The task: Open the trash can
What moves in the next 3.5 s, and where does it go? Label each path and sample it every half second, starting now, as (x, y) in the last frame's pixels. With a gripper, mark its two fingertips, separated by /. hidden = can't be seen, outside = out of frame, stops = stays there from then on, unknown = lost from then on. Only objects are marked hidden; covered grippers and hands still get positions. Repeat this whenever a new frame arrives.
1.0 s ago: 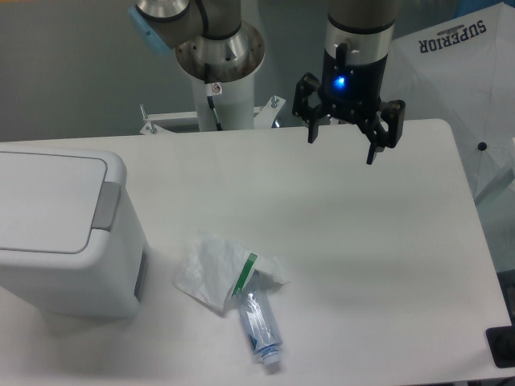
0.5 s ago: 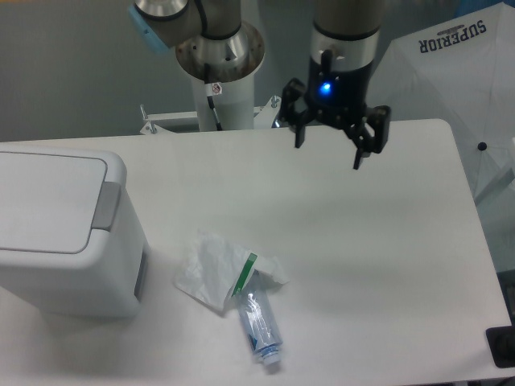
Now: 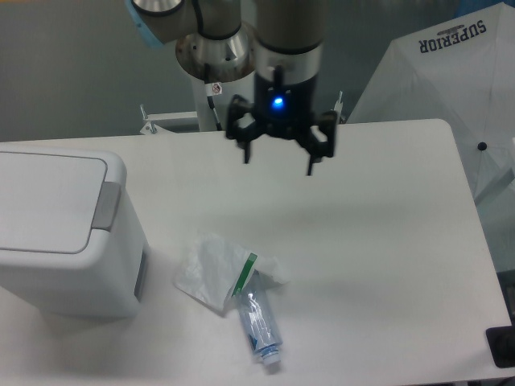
gripper: (308, 170)/(251, 160) (240, 188)/(181, 180) (195, 214)/(131, 207) (185, 226)/(122, 219) (177, 226)/(115, 219) stops

